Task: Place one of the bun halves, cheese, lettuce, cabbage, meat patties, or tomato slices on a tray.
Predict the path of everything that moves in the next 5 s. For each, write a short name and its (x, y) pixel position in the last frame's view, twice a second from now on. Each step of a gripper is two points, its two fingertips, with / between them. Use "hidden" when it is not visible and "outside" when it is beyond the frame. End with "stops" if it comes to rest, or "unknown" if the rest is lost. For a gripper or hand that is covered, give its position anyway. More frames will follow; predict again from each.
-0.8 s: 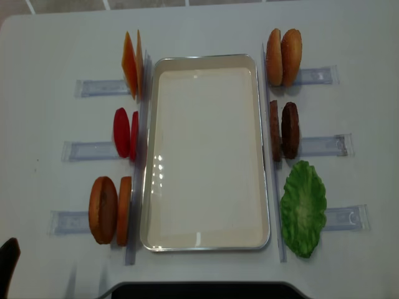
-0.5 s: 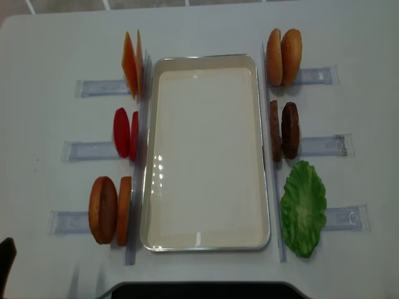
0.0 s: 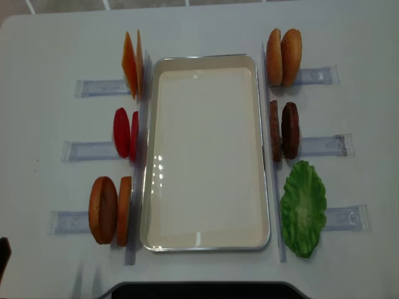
flat bun half with pale cut face: (124, 211) (124, 211) (124, 211) (124, 211) (126, 204) (130, 194) (134, 184) (167, 171) (205, 159) (220, 155) (207, 164)
black robot gripper: (0, 240)/(6, 238) (14, 234)/(18, 256) (45, 178)/(49, 199) (86, 166)/(95, 173) (107, 177)/(118, 178) (116, 174)/(128, 174) (125, 171)/(137, 171) (158, 161)/(169, 161) (196, 149)/(206, 150) (208, 144)/(218, 146) (158, 137)/(189, 139)

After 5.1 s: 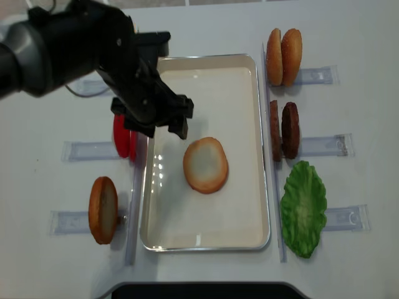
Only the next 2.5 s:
black robot gripper: (150, 136)/(184, 138) (95, 89)/(134, 92) (23, 102)/(63, 104) (16, 198)/(43, 191) (4, 251)/(24, 238) (0, 257)/(20, 242)

